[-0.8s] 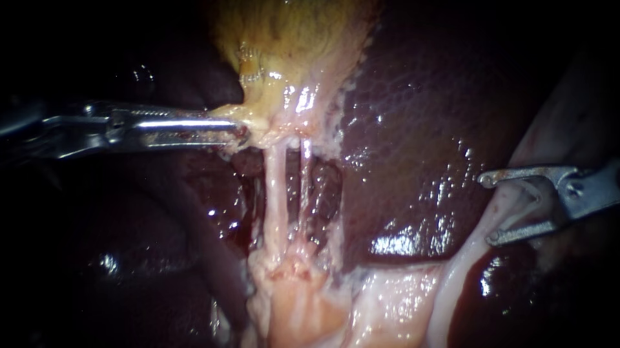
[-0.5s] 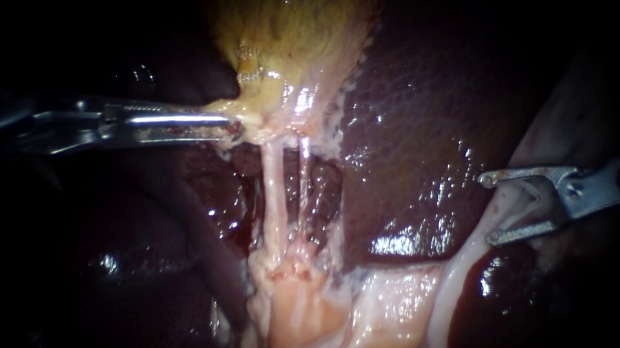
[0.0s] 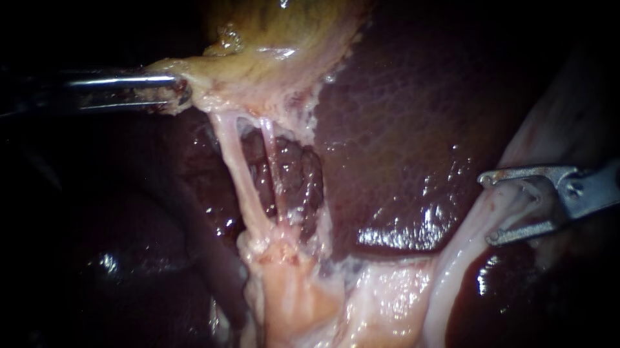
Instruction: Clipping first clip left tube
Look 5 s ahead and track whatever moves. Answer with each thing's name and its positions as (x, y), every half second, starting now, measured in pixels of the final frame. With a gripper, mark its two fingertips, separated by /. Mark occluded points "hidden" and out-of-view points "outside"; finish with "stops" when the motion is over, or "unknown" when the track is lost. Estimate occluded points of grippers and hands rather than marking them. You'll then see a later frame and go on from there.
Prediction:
white surgical clip: (518, 205) (494, 213) (376, 212) (324, 205) (304, 209) (292, 211) (270, 217) (247, 238) (232, 267) (225, 271) (219, 265)
thick pale pink tube: (242, 177) (244, 178) (246, 178) (248, 179) (248, 179) (248, 180) (248, 180) (243, 189) (231, 204) (226, 207) (225, 206)
thin pink tube: (275, 171) (277, 172) (279, 173) (281, 174) (282, 175) (283, 175) (280, 176) (276, 180) (274, 188) stops
left gripper: (192, 85)/(190, 98) (195, 88)/(193, 101) (199, 90)/(197, 102) (202, 90)/(201, 102) (203, 91)/(201, 104) stops
right gripper: (480, 179)/(487, 240) (449, 189)/(461, 255) (331, 182)/(331, 255) (284, 175)/(273, 246) (271, 184)/(260, 247) (264, 188)/(254, 245) (242, 195)/(232, 251) (215, 217)/(207, 274) (197, 246)/(191, 304) (188, 253)/(182, 302) (182, 253)/(178, 282)

